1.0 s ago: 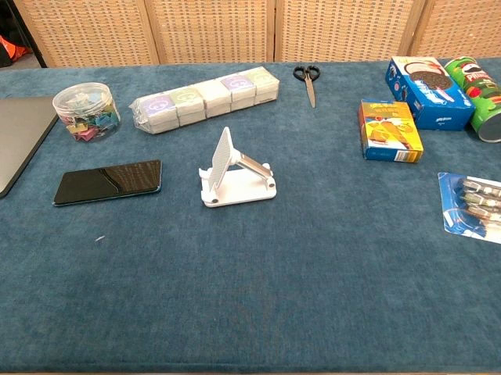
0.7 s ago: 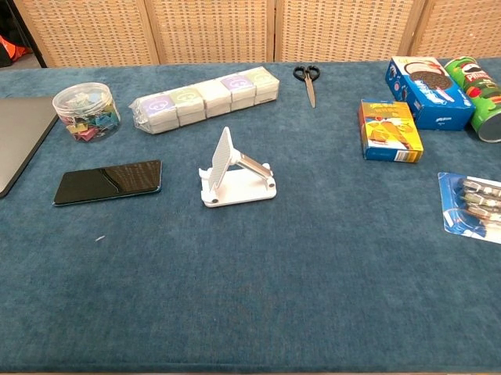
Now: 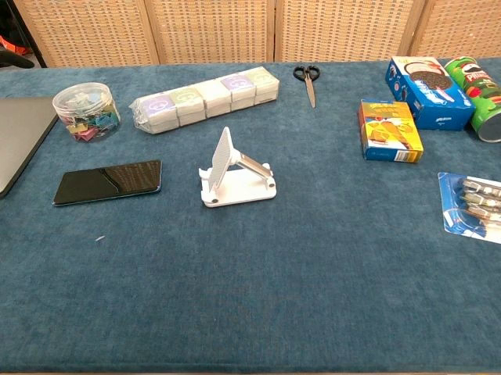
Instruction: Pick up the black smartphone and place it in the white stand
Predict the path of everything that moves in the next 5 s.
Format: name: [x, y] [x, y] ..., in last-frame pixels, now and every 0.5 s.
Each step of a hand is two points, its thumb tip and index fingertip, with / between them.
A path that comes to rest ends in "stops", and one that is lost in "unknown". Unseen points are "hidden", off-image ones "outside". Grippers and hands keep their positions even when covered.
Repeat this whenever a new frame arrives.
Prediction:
black smartphone: [109, 182] [109, 182] [109, 182] [109, 182] [109, 182] [111, 168] [129, 115] [163, 79] [198, 94] [222, 101] [229, 110]
five-fingered robot hand: outside [86, 197]/[131, 114] [104, 196]/[141, 123] [115, 204]/[141, 139] [117, 210]/[140, 155] [122, 192]/[145, 150] [142, 136]/[162, 89] [176, 98]/[184, 41] [211, 110]/[214, 54] [235, 120]/[237, 61] [243, 129]/[245, 72]

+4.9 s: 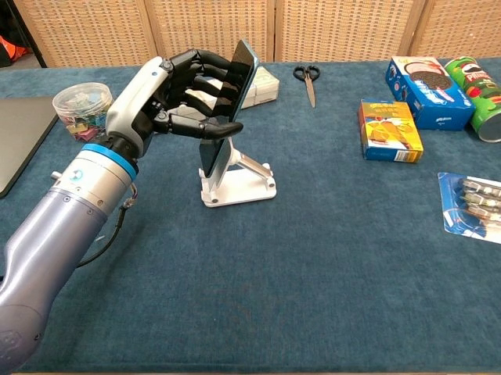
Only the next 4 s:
black smartphone: [229, 108] [233, 118] [235, 126] [234, 129] [234, 133] [227, 136] stops
five-fingered robot hand: [243, 127]/[243, 70] [246, 138]/[249, 80] [248, 145]/[252, 89] [247, 149]/[237, 76] [247, 154]/[226, 63] [241, 150]/[217, 54] [219, 138]/[191, 45] [132, 98]/[91, 17] [79, 74]/[31, 0]

